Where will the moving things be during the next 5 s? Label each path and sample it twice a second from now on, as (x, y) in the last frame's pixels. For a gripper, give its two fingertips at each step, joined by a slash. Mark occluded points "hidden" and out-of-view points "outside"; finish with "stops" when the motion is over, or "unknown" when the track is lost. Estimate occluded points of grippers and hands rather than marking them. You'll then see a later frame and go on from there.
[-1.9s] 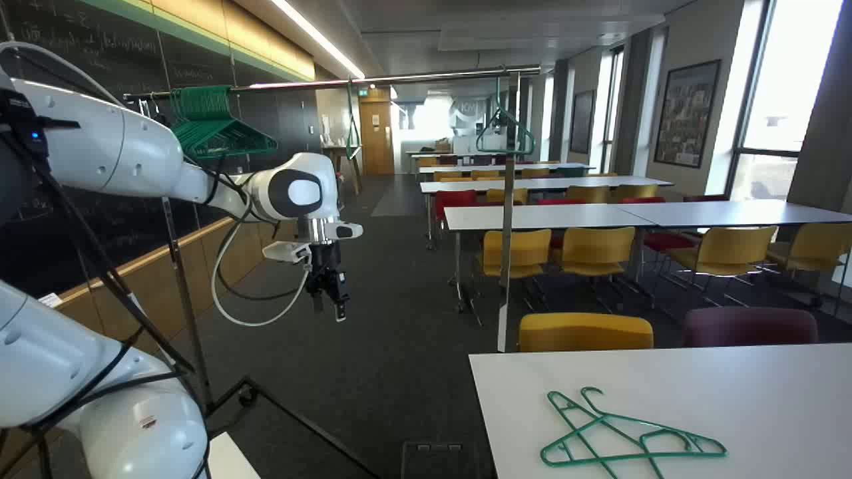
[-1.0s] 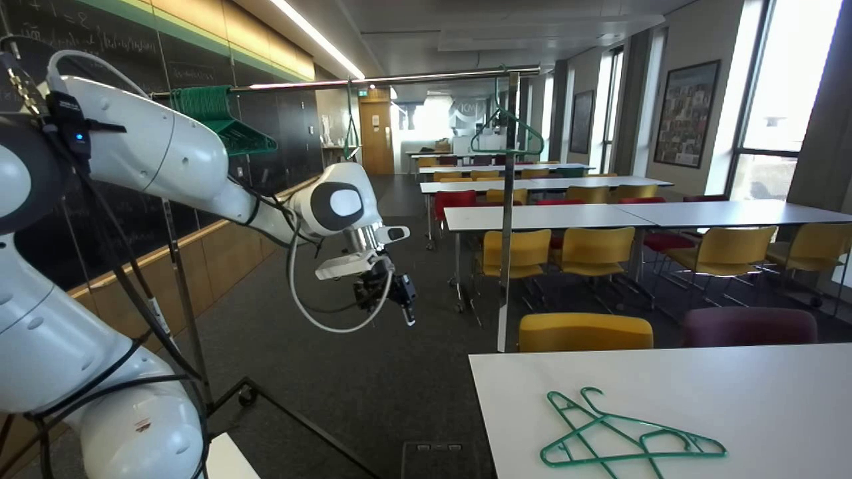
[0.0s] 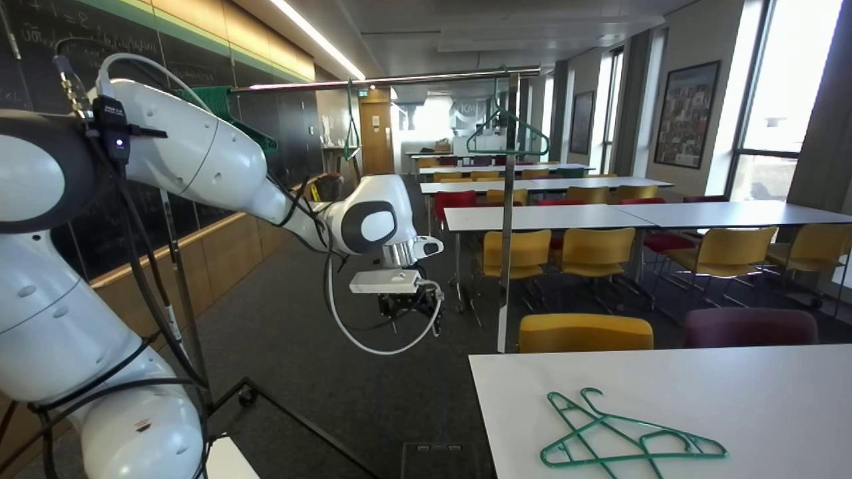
gripper: (437, 333)/(402, 331) (469, 335)/(431, 333) (532, 359)/(490, 355) (531, 372)/(491, 362) (526, 366)/(487, 357) (553, 376)/(511, 370) (578, 390)/(536, 385) (575, 396)/(533, 390) (568, 432)/(527, 425) (561, 436)/(522, 430) (556, 440)/(517, 434)

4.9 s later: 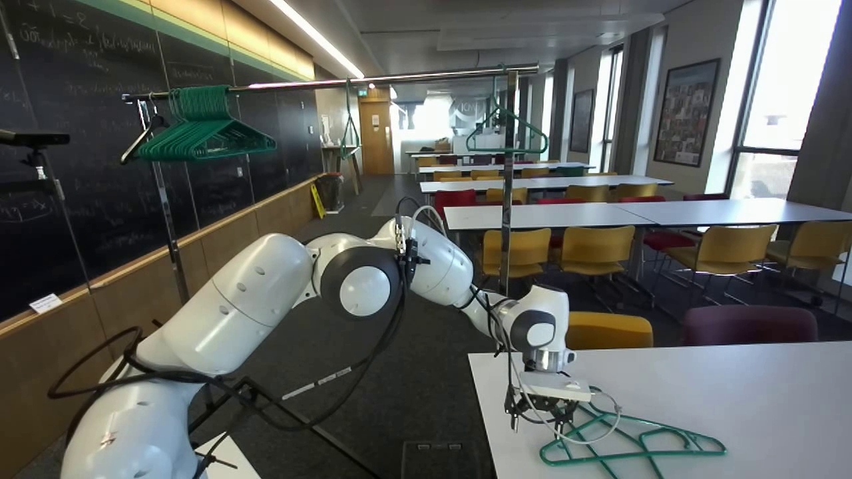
green plastic hanger: (624, 435) (624, 435) (624, 435) (624, 435) (623, 432) (611, 410) (605, 386) (614, 389) (614, 405) stops
gripper: (556, 437)/(517, 431) (555, 445)/(516, 439) (556, 453)/(517, 445) (552, 457)/(526, 452) (545, 455)/(540, 454) (545, 446)/(540, 446) (547, 393)/(542, 393) (567, 367)/(563, 368) (572, 380)/(568, 381) (534, 405)/(517, 404) (567, 432)/(526, 424)

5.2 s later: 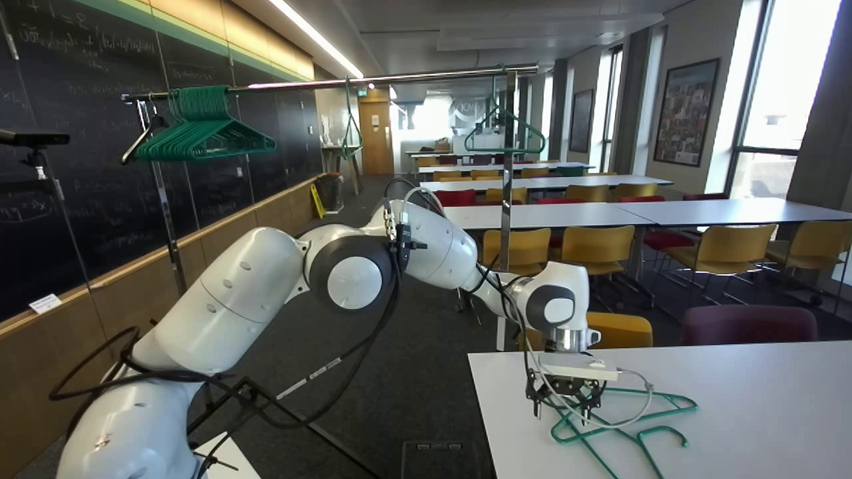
gripper: (583, 424)/(541, 419) (583, 427)/(541, 422) (579, 435)/(538, 429) (578, 434)/(540, 433) (575, 433)/(539, 436) (572, 433)/(538, 437) (568, 431)/(534, 434) (565, 438)/(533, 439) (558, 443)/(546, 443) (555, 444)/(550, 444) (554, 437)/(549, 438)

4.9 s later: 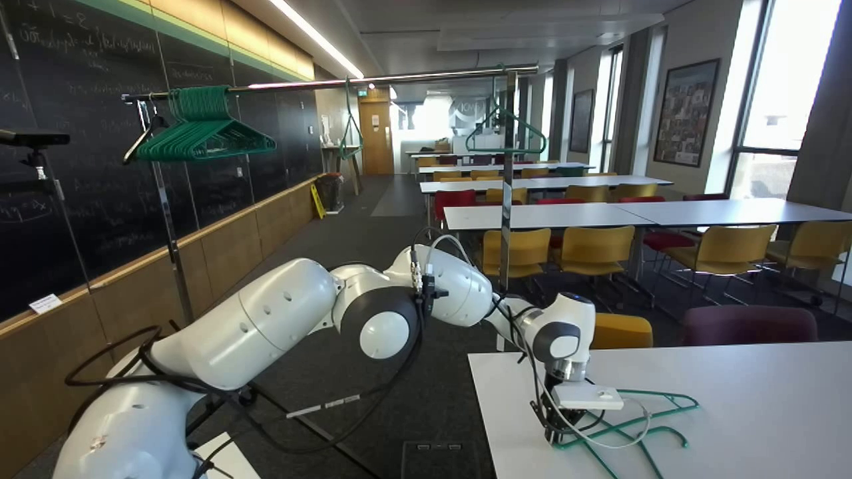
green plastic hanger: (614, 407) (596, 382) (576, 365) (546, 361) (511, 362) (476, 363) (456, 351) (440, 336) (419, 313) (426, 303) (431, 291)
gripper: (556, 442)/(551, 442) (541, 417)/(537, 417) (525, 401)/(520, 402) (492, 396)/(488, 397) (456, 401)/(451, 402) (428, 401)/(424, 402) (414, 390)/(410, 391) (401, 372)/(396, 373) (393, 345)/(390, 347) (397, 329)/(394, 330) (413, 329)/(410, 329)

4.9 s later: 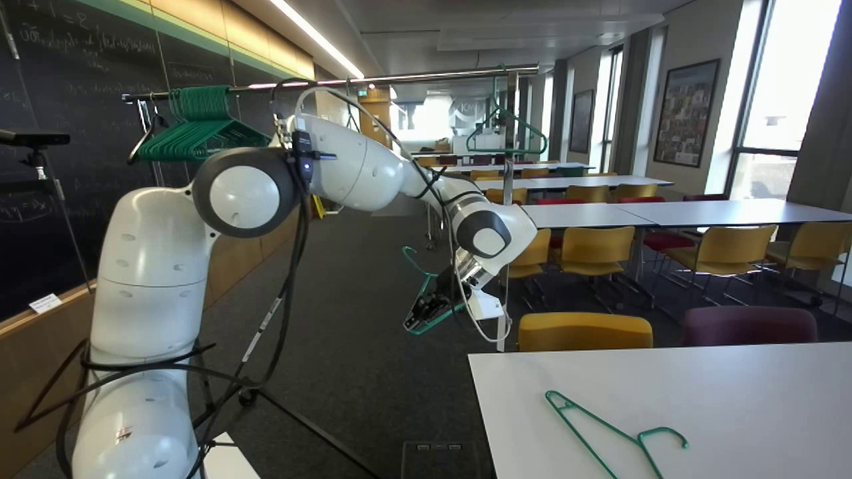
green plastic hanger: (431, 295) (428, 278) (425, 262) (420, 255) (418, 248) (418, 236) (420, 228) (421, 222) hidden hidden hidden
gripper: (410, 329)/(407, 329) (413, 317)/(411, 318) (405, 290)/(402, 289) (390, 275)/(388, 273) (391, 267)/(389, 266) (402, 266)/(401, 266) (407, 266)/(406, 268) (407, 266)/(406, 268) (392, 237)/(391, 238) (366, 185)/(365, 187) (360, 164)/(358, 166)

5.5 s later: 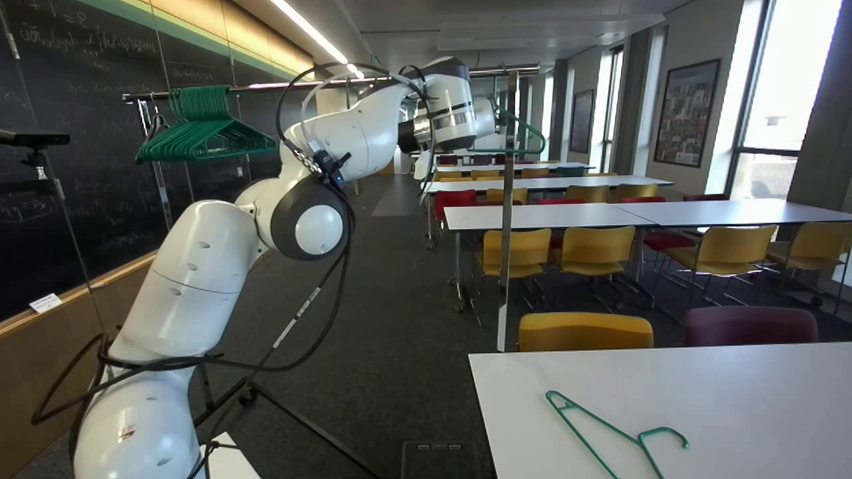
gripper: (357, 152)/(355, 152) (357, 146)/(355, 145) (356, 146)/(354, 145) (359, 151)/(351, 149) (374, 155)/(361, 159) (396, 161)/(383, 170) (390, 152)/(384, 168) (388, 144)/(384, 163) (427, 156)/(424, 174) (467, 189)/(471, 202) (487, 209)/(495, 212)

